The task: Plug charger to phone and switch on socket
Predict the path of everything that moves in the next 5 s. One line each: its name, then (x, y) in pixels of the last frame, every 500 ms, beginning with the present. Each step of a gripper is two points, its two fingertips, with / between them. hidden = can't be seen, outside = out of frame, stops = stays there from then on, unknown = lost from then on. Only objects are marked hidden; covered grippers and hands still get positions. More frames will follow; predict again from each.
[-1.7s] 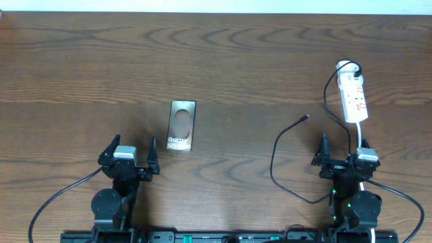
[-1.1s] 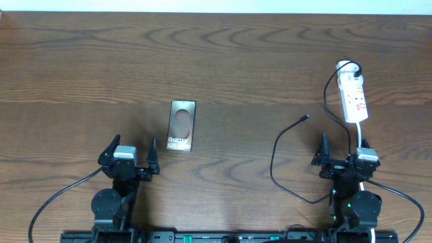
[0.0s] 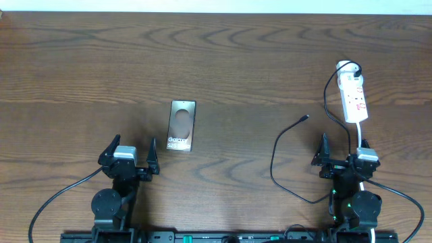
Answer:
robot's left gripper: (120, 137)/(153, 141) (120, 137)/(153, 141) (123, 136)/(156, 141) (122, 135)/(155, 139) (122, 117)/(156, 119) (141, 94)/(175, 97) (147, 97)/(179, 99) (152, 104)/(182, 105) (154, 102)/(183, 104) (160, 112)/(188, 113) (169, 117)/(197, 121)

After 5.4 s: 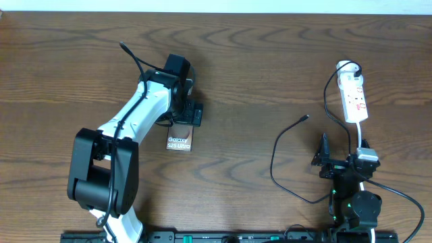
robot's left gripper: (168, 118)/(198, 121) (169, 123)/(197, 126) (169, 122)/(197, 125) (168, 123)/(197, 125) (168, 128)/(195, 130) (170, 128)/(192, 129) (170, 128)/(192, 129) (170, 128)/(192, 129) (172, 135)/(194, 135) (171, 123)/(195, 124) (176, 125)/(200, 124)

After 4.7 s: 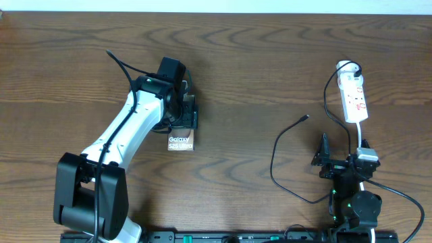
Galaxy smartphone: (182, 123) (192, 125) (213, 124) (229, 115) (228, 97) (228, 92) (229, 90) stops
robot's left gripper: (171, 124)/(196, 123) (183, 127)/(206, 125) (205, 126)/(225, 122) (225, 119)/(239, 112) (222, 104)/(233, 90) (228, 99)/(235, 82) (227, 99)/(233, 78) stops

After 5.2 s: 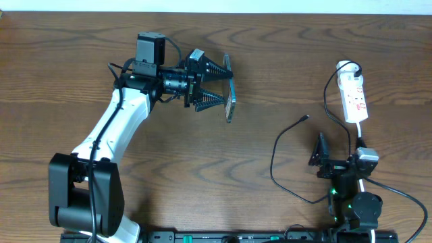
robot's right gripper: (319, 135)/(353, 138) (308, 137)/(327, 133) (297, 143)/(320, 134) (266, 138)/(289, 125) (224, 128)/(257, 114) (215, 107)/(253, 102) (221, 102)/(250, 99) (225, 101)/(243, 100) (226, 100)/(238, 99) (230, 97)/(237, 96) (232, 97)/(232, 97)

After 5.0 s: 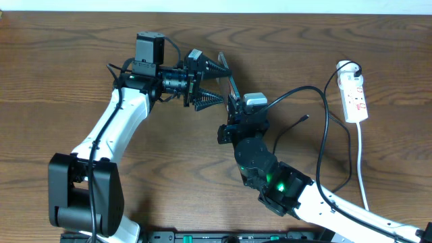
Galaxy smartphone: (228, 86) (228, 86) (226, 87) (227, 86) (236, 82) (248, 89) (260, 95) (263, 112) (258, 123) (239, 113) (223, 112)
robot's left gripper: (226, 96)/(232, 74) (226, 96)/(232, 74) (226, 99)/(233, 71) (226, 97)/(233, 70) (228, 86)/(235, 63) (227, 84)/(234, 62) (221, 76)/(229, 59) (180, 101)/(204, 86) (143, 104)/(176, 93) (95, 146)/(136, 132) (98, 181)/(130, 161)
robot's right gripper: (232, 97)/(232, 97) (232, 97)/(232, 97) (230, 97)/(230, 97) (231, 97)/(231, 97) (240, 93)/(240, 93) (256, 89)/(256, 89) (271, 100)/(271, 100) (271, 118)/(271, 118) (267, 127)/(267, 127) (251, 119)/(251, 119) (244, 117)/(244, 117)

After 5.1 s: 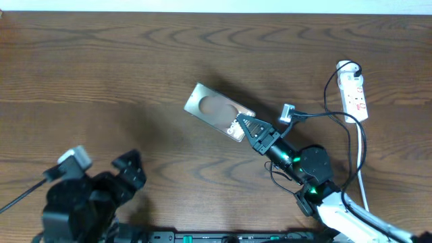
Galaxy smartphone: (220, 112) (215, 110) (205, 115) (206, 113) (206, 112) (207, 111) (205, 111) (205, 110) (201, 112) (189, 121) (180, 132)
robot's left gripper: (108, 171)/(137, 151) (147, 151)/(166, 133) (158, 144)/(170, 120) (187, 124)/(199, 105) (198, 112)/(204, 103) (201, 105)/(206, 98) (206, 107)/(211, 100) (209, 104)/(210, 102) (208, 103)/(209, 102) (182, 121)/(183, 120) (185, 128)/(185, 127)
robot's right gripper: (240, 117)/(240, 117) (235, 115)/(235, 115) (226, 121)/(226, 121) (227, 119)/(227, 119) (227, 120)/(227, 120) (228, 119)/(228, 119) (226, 120)/(226, 120) (225, 119)/(225, 119) (227, 116)/(223, 121) (221, 120)/(221, 135) (226, 125)/(236, 140)

